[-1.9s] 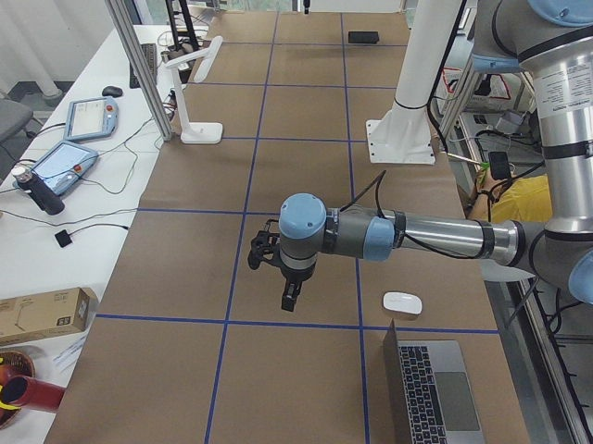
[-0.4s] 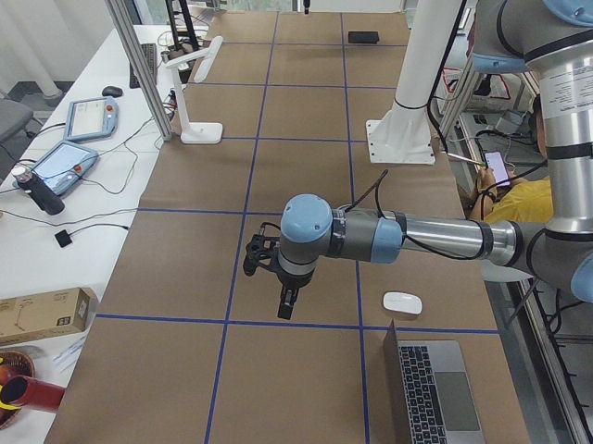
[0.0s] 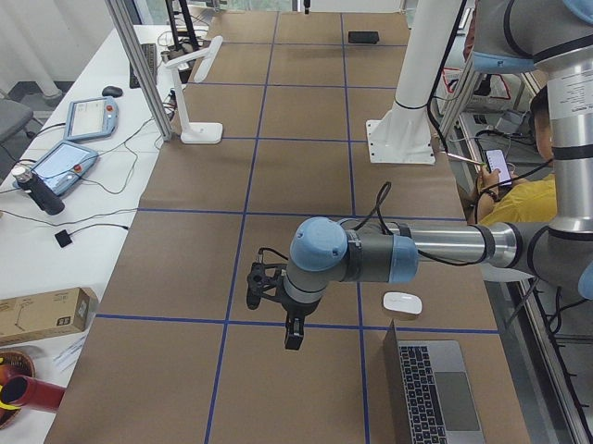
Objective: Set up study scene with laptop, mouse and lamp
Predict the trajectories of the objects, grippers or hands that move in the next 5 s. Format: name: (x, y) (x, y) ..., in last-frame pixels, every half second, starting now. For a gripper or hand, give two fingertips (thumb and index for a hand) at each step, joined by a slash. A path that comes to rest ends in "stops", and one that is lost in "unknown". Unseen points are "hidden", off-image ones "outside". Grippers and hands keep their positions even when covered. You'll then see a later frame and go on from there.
open grey laptop: (427, 393) (427, 393) (427, 393) (427, 393) (427, 393) (426, 394) (423, 395) (419, 396) (368, 363) (310, 325) (252, 288)
robot's left gripper: (289, 343)/(293, 305) (318, 388)/(309, 343) (363, 407)/(338, 365) (415, 399)/(377, 374) (433, 391)/(392, 379) (432, 393)/(393, 386) (416, 391)/(402, 389) (396, 391)/(394, 390) (359, 381)/(357, 380) (291, 331)/(289, 330) (233, 251)/(232, 250)

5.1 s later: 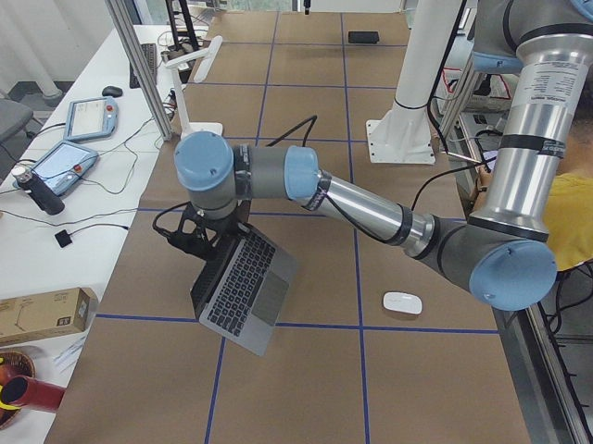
open grey laptop: (245, 283) (251, 235) (257, 187) (260, 162) (260, 156) (257, 155) (253, 157) stops
smartphone: hidden hidden (498, 169) (491, 177) (478, 191) hidden hidden hidden hidden hidden hidden
hand on the left: (488, 170)/(482, 166) (490, 169)/(483, 167) (491, 168)/(484, 167) (486, 175)/(478, 176) (476, 190)/(465, 192) outside outside outside outside outside outside
hand on the right: outside outside (510, 173)/(507, 170) (506, 172)/(500, 171) (498, 169)/(488, 172) (496, 168)/(484, 172) (496, 168)/(484, 172) (495, 168)/(484, 172) (495, 168)/(484, 172) (495, 168)/(484, 172) outside
robot's left gripper: (228, 240)/(226, 239) (219, 163)/(218, 163) (236, 123)/(235, 122) (242, 111)/(241, 110) (239, 111)/(238, 111) (229, 121)/(228, 121) (229, 128)/(227, 128) (238, 124)/(221, 122) (250, 124)/(227, 116) (264, 150)/(243, 135) (267, 202)/(251, 180)

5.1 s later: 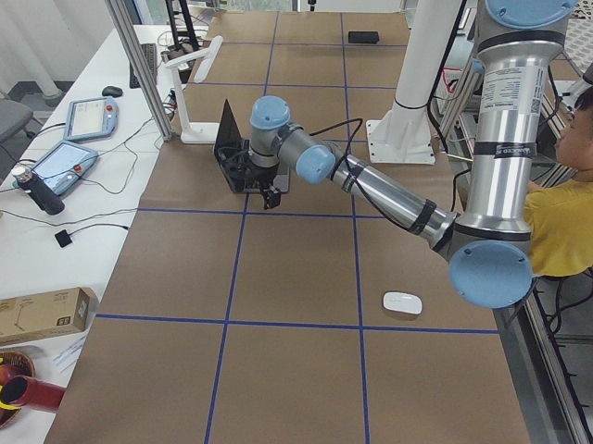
hand on the left: outside outside outside outside (489, 182)/(482, 178) (493, 183)/(486, 178) (497, 184)/(491, 178) (500, 182)/(494, 176) (502, 180)/(496, 174) stops
hand on the right: outside outside outside outside (498, 183)/(493, 180) (508, 175)/(506, 169) (517, 167)/(520, 159) (517, 166)/(518, 159) (513, 167)/(510, 164) (509, 168)/(502, 169) (509, 168)/(503, 168)
robot's left gripper: (267, 209)/(252, 187) (261, 268)/(258, 240) (261, 325)/(266, 292) (278, 346)/(280, 310) (281, 347)/(284, 311) (284, 348)/(286, 313) (285, 348)/(287, 313) (291, 349)/(292, 314) stops
robot's right gripper: (313, 15)/(311, 8) (317, 5)/outside outside outside outside (331, 11)/(345, 5) (345, 21)/(359, 13) (349, 29)/(362, 21) (347, 36)/(359, 27) stops

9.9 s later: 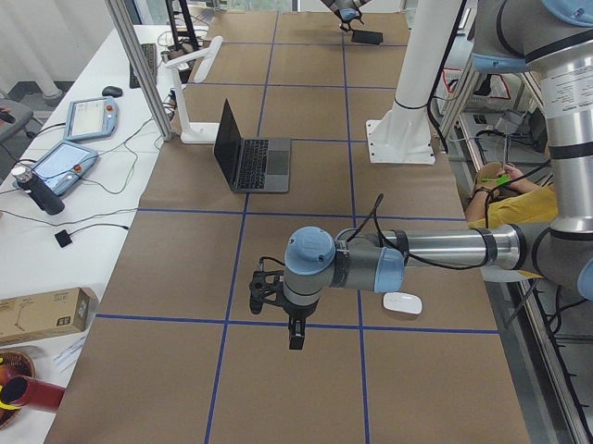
black mouse pad: (367, 37) (368, 36) (362, 37) (354, 39) (343, 43) (319, 55) (299, 69) (291, 85) (285, 87) (279, 88) (279, 96)
robot's right gripper: (358, 36)/(365, 28) (361, 35)/(366, 28) (361, 34)/(364, 30) (359, 32)/(359, 32) (343, 33)/(343, 33) (315, 40)/(315, 40) (302, 59)/(302, 59) (292, 75)/(292, 75) (277, 82)/(278, 82) (269, 81)/(269, 81) (263, 85)/(263, 85)

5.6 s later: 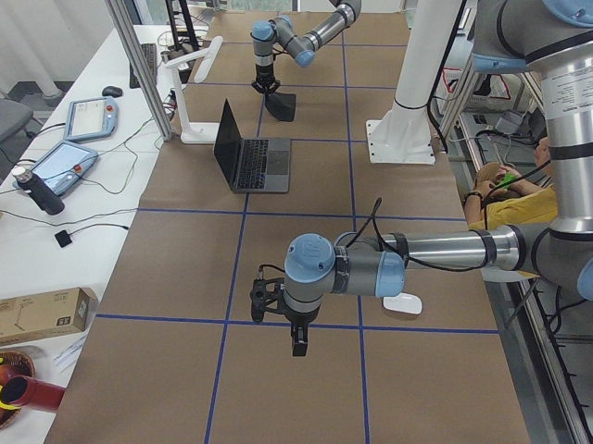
black mouse pad: (280, 106) (276, 117) stops
hand on the left: (500, 183)/(495, 179) (500, 183)/(495, 179) (500, 183)/(495, 179) (500, 183)/(495, 179) (500, 183)/(495, 179) (501, 183)/(499, 183) (501, 183)/(503, 188) (501, 183)/(508, 192) stops
robot's left gripper: (297, 349)/(297, 314) (297, 352)/(297, 316) (296, 354)/(296, 318) (294, 352)/(294, 316) (285, 342)/(287, 307) (281, 325)/(286, 291) (295, 303)/(302, 270) (317, 307)/(323, 276) (353, 313)/(356, 283) (368, 312)/(370, 284) (381, 310)/(381, 282)
robot's right gripper: (268, 103)/(268, 103) (265, 113)/(265, 113) (264, 117)/(265, 117) (257, 111)/(270, 112) (257, 91)/(275, 89) (269, 66)/(280, 59) (284, 39)/(288, 29) (300, 24)/(301, 15) stops

